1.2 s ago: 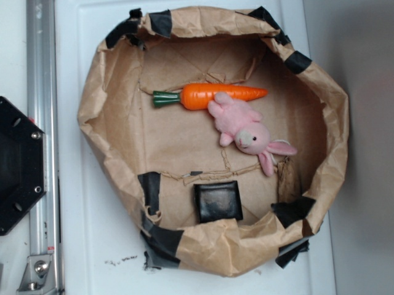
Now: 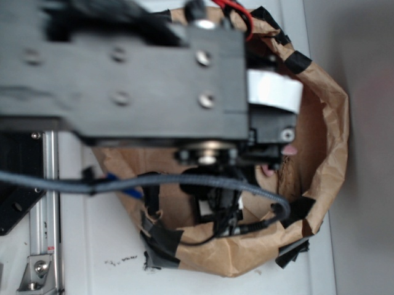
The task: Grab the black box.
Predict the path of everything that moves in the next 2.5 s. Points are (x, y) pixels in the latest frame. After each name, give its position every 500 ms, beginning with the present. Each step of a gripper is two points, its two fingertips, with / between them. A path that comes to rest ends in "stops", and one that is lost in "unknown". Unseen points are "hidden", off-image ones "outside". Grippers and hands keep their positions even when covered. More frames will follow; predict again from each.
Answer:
robot gripper: (212, 77)/(212, 138) (193, 79)/(193, 129) (191, 91)/(185, 134) (211, 135)/(203, 184) (222, 176)/(219, 223) (196, 166)/(189, 203)

